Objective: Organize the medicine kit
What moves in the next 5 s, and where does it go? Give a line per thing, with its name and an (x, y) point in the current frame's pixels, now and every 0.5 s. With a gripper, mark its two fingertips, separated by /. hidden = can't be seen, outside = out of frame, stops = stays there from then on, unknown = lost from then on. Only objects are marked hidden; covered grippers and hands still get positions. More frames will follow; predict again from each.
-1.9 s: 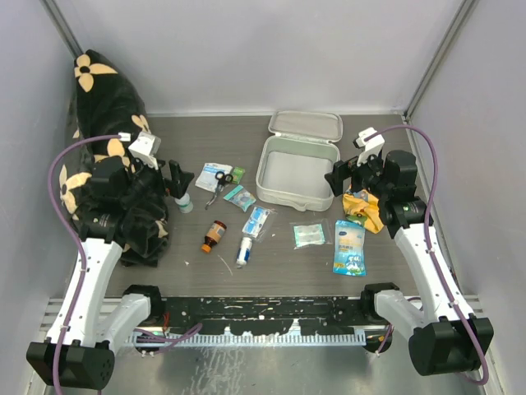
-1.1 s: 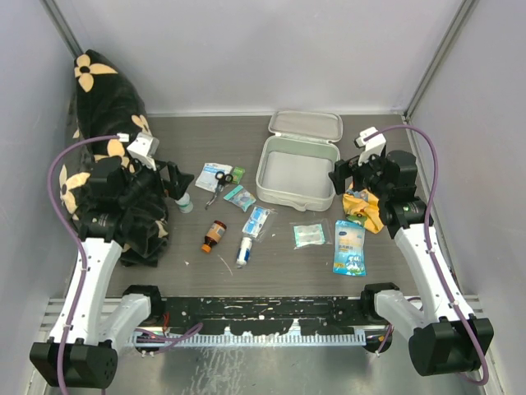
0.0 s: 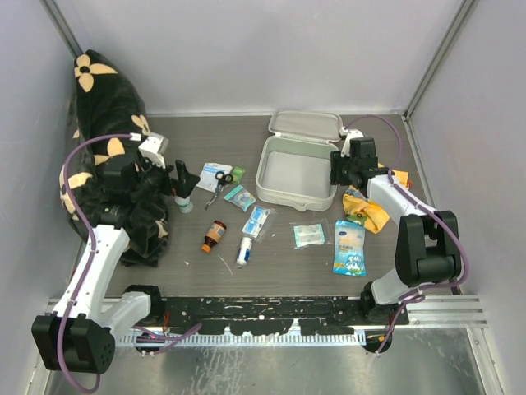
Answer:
white bottle with green label: (184, 202) (184, 202) (184, 202) (184, 202) (184, 202) (184, 202) (199, 197) (236, 192) (250, 192) (254, 193) (274, 176)
robot's left gripper: (174, 167)/(199, 176) (180, 170)/(205, 181) (183, 174)/(208, 189) (176, 178)/(195, 191) (173, 191)/(189, 203) (177, 196)/(185, 201) (188, 194)/(194, 198) (224, 186)/(228, 191) (244, 189)/(247, 193) (242, 192)/(246, 199) (218, 175)/(233, 199)
robot's right gripper: (331, 177)/(343, 176) (328, 185)/(335, 185) (314, 187)/(328, 185) (325, 179)/(340, 178) (328, 178)/(343, 178) (328, 178)/(343, 178) (319, 177)/(335, 173) (270, 184)/(277, 161) (253, 207)/(252, 190) (255, 206)/(254, 194) (278, 185)/(282, 174)

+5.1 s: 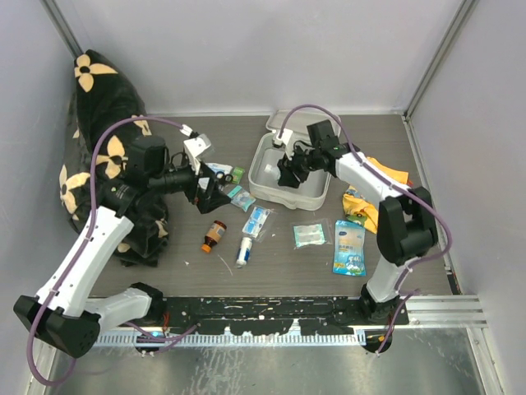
white bottle with green label: (279, 172) (277, 175) (268, 181) (269, 184) (269, 184) (269, 184) (269, 184) (269, 184) (269, 184) (269, 184) hidden
brown bottle with orange cap: (214, 235) (214, 235) (214, 235) (214, 235) (214, 235) hidden hidden hidden (223, 220) hidden hidden
robot's left gripper: (215, 174)/(231, 198) (209, 173)/(226, 196) (208, 174)/(225, 197) (208, 175)/(225, 198) (205, 195)/(221, 217) (198, 226)/(211, 250) (198, 236)/(208, 253) (201, 238)/(204, 245) (205, 227)/(208, 235) (214, 221)/(214, 230) (217, 222)/(215, 231)
robot's right gripper: (279, 183)/(283, 173) (277, 185)/(281, 175) (268, 192)/(271, 183) (266, 194)/(271, 179) (271, 180)/(280, 164) (280, 173)/(292, 156) (282, 188)/(294, 171) (281, 192)/(293, 175) (271, 204)/(280, 189) (251, 208)/(258, 199) (229, 218)/(234, 214)

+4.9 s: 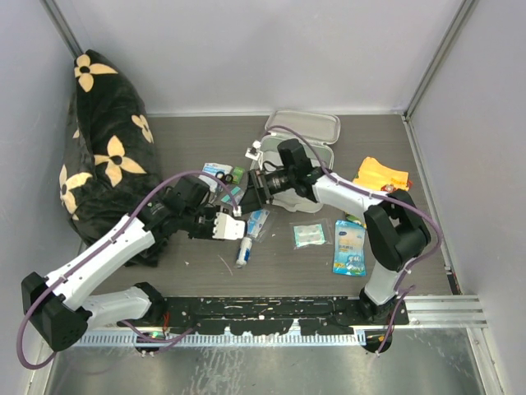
brown bottle with orange cap: hidden hidden hidden hidden hidden (276, 162) (274, 167) (267, 173) stops
robot's left gripper: (217, 223)/(216, 232) (214, 217)/(212, 226) (213, 218)/(211, 227) (213, 215)/(212, 226) (207, 195)/(210, 228) (200, 189)/(207, 221) (198, 189)/(206, 221) (198, 190)/(205, 221) (196, 189)/(204, 220) (192, 186)/(206, 215) (199, 194)/(216, 220)
robot's right gripper: (235, 214)/(240, 210) (225, 230)/(229, 228) (224, 227)/(227, 226) (227, 224)/(228, 221) (256, 185)/(258, 180) (277, 168)/(281, 160) (271, 178)/(275, 170) (265, 181)/(268, 173) (263, 178)/(267, 164) (265, 173)/(272, 154) (284, 165)/(299, 141)

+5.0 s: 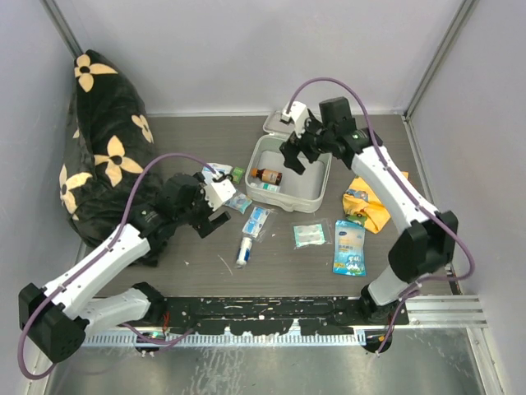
white and blue gauze packet: (214, 177) (214, 177) (214, 177) (214, 177) (214, 177) (212, 176) (212, 168) (225, 164) (246, 185) (256, 197) (262, 191)
robot's left gripper: (199, 195)/(216, 220) (215, 205)/(231, 229) (225, 206)/(241, 225) (205, 164)/(221, 170) (198, 172)/(209, 175) (205, 177)/(207, 177) (198, 163)/(198, 163) (224, 163)/(225, 164) (249, 185)/(249, 185) (249, 189)/(250, 190) (247, 186)/(249, 192)
robot's right gripper: (284, 165)/(299, 142) (300, 209)/(316, 188) (305, 215)/(322, 196) (304, 215)/(321, 196) (304, 216)/(321, 197) (305, 216)/(321, 197) (299, 212)/(314, 193) (275, 172)/(288, 158) (260, 181)/(269, 175) (258, 189)/(261, 187) (260, 188)/(261, 187)

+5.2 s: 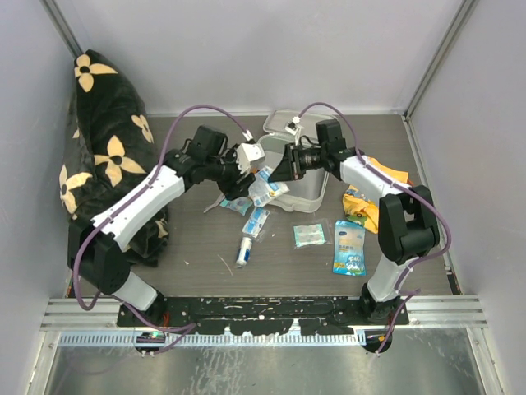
white and blue gauze packet: (267, 187) (279, 171) (287, 159) (286, 157) (282, 156) (273, 158) stops
robot's left gripper: (241, 176)/(248, 193) (221, 154)/(239, 177) (212, 149)/(234, 170) (213, 149)/(235, 170) (214, 151)/(235, 171) (214, 151)/(235, 171) (214, 150)/(235, 171) (213, 150)/(234, 171) (213, 152)/(234, 173) (218, 167)/(237, 184) (226, 195)/(235, 210)
robot's right gripper: (268, 180)/(270, 179) (284, 162)/(285, 162) (294, 154)/(296, 155) (294, 156)/(296, 157) (288, 153)/(290, 155) (275, 155)/(279, 157) (271, 155)/(282, 159) (278, 150)/(296, 154) (294, 143)/(314, 142) (304, 176)/(320, 170) (304, 185)/(319, 179)

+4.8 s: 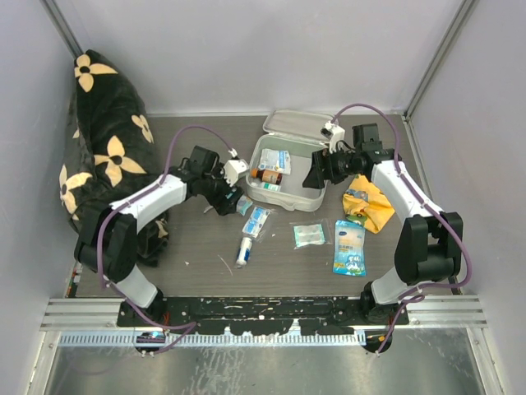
small teal zip bag: (237, 203) (238, 205) (238, 207) (240, 208) (246, 190) (256, 173) (260, 174) (261, 174) hidden hidden (272, 160)
robot's left gripper: (224, 194)/(235, 210) (230, 199)/(235, 216) (233, 205)/(234, 211) (229, 210)/(230, 211) (237, 190)/(237, 191) (247, 175)/(247, 176) (250, 177)/(250, 178) (250, 175)/(251, 176) (244, 168)/(256, 184) (237, 161)/(254, 183) (231, 155)/(250, 179)
robot's right gripper: (304, 185)/(319, 178) (305, 186)/(320, 179) (305, 188)/(319, 182) (303, 187)/(315, 183) (290, 175)/(298, 177) (265, 173)/(271, 180) (259, 166)/(263, 171) (259, 170)/(261, 172) (271, 160)/(272, 162) (282, 144)/(284, 144) (279, 148)/(281, 148)

